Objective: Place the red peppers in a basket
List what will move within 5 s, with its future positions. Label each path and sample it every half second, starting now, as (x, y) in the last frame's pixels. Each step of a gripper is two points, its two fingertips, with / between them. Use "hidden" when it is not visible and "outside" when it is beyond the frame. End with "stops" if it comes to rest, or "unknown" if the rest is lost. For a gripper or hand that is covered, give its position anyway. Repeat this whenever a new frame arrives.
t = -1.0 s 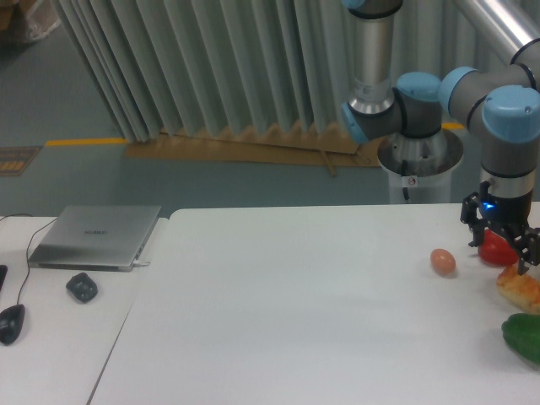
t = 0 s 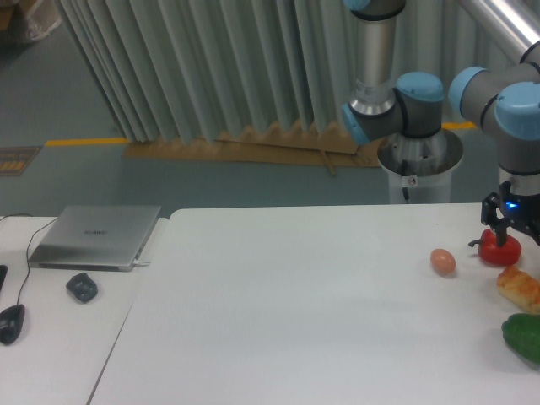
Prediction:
gripper: outside/(519, 245) outside/(522, 249) outside/(531, 242) (524, 261)/(504, 223) (524, 240)/(515, 200) (528, 252)/(517, 213) (530, 266)/(517, 227) (514, 261)/(502, 224) (515, 261)/(503, 223) (514, 260)/(503, 229) (518, 256)/(509, 235)

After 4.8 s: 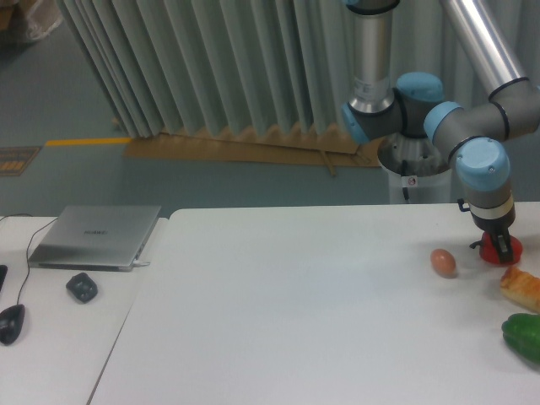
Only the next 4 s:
gripper: (517, 257)/(507, 233) (522, 251)/(514, 230) outside outside outside outside outside outside outside/(515, 210)

